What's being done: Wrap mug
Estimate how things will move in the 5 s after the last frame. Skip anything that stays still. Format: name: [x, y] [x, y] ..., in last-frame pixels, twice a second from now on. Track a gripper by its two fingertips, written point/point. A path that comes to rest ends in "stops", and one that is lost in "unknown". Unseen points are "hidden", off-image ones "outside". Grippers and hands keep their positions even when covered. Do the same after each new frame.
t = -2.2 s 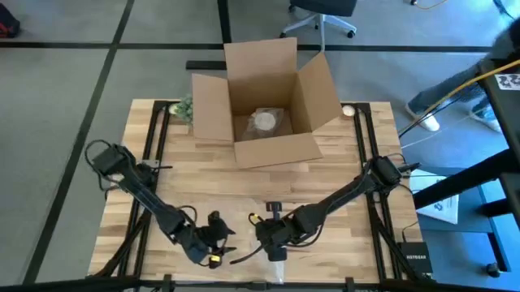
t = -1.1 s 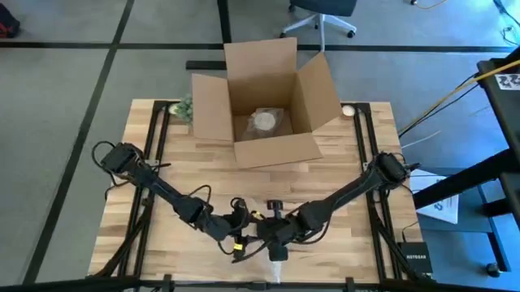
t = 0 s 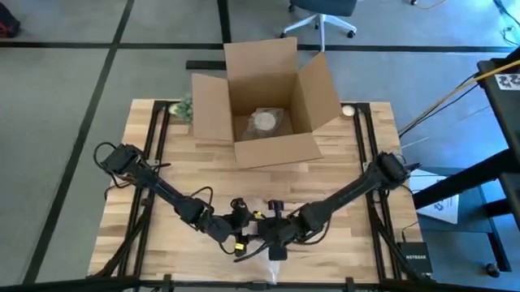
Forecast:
clear bubble wrap sheet: [257, 241] [253, 241] [251, 241] [252, 241] [249, 241] [249, 241] [246, 242] [241, 242] stops
left gripper: [263, 237]/[260, 219] [259, 237]/[258, 219] [254, 244]/[251, 228] [262, 243]/[260, 227] [246, 250]/[244, 234] [260, 257]/[258, 239] [265, 256]/[262, 239] [256, 254]/[256, 241] [258, 247]/[258, 242] stops

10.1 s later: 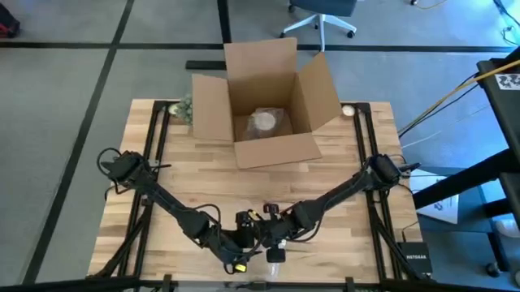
left gripper: [262, 251]/[262, 234] [262, 253]/[262, 235] [253, 250]/[252, 232] [212, 246]/[211, 232] [193, 245]/[192, 234] [201, 244]/[199, 236] [211, 245]/[210, 237] [203, 238]/[201, 230] [182, 246]/[180, 236] [197, 241]/[196, 238] [222, 237]/[221, 234]
right gripper: [253, 233]/[258, 219] [263, 230]/[266, 217] [268, 232]/[271, 219] [281, 245]/[283, 232] [288, 247]/[289, 238] [288, 239]/[288, 234] stops

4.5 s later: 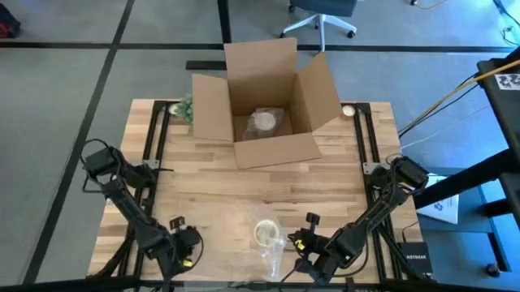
clear bubble wrap sheet: [239, 243] [245, 244] [250, 245] [254, 246] [252, 245] [253, 245] [254, 245] [256, 245] [258, 245] [266, 241] [269, 242]
left gripper: [197, 241]/[196, 238] [222, 237]/[221, 234] [247, 233]/[247, 230] [254, 231]/[254, 227] [224, 237]/[222, 227] [243, 242]/[241, 226] [247, 237]/[246, 224] [246, 233]/[245, 230] [253, 234]/[252, 231] [271, 221]/[271, 218] [272, 223]/[271, 220]

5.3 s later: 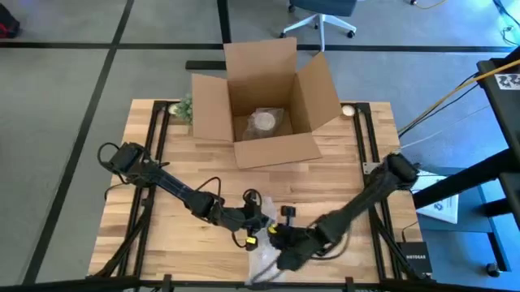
left gripper: [272, 223]/[271, 220] [267, 228]/[266, 214] [238, 224]/[236, 214] [256, 230]/[253, 220] [265, 234]/[264, 221] [266, 237]/[265, 222] [266, 238]/[265, 223] [259, 242]/[257, 230] [248, 246]/[247, 241] [268, 240]/[267, 235] [272, 232]/[271, 228]

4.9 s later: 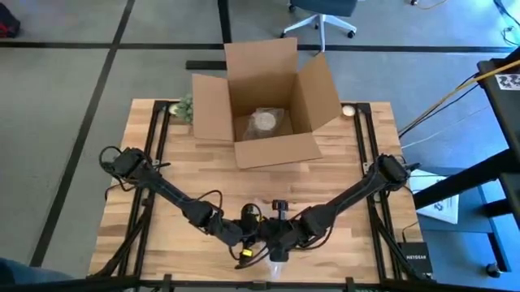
right gripper: [262, 229]/[265, 222] [261, 238]/[263, 227] [262, 237]/[264, 229] [263, 236]/[265, 231] [265, 238]/[267, 233] [266, 240]/[268, 235] [268, 243]/[270, 238] [264, 226]/[266, 223] [263, 222]/[265, 219] [263, 224]/[265, 221] [263, 227]/[265, 224]

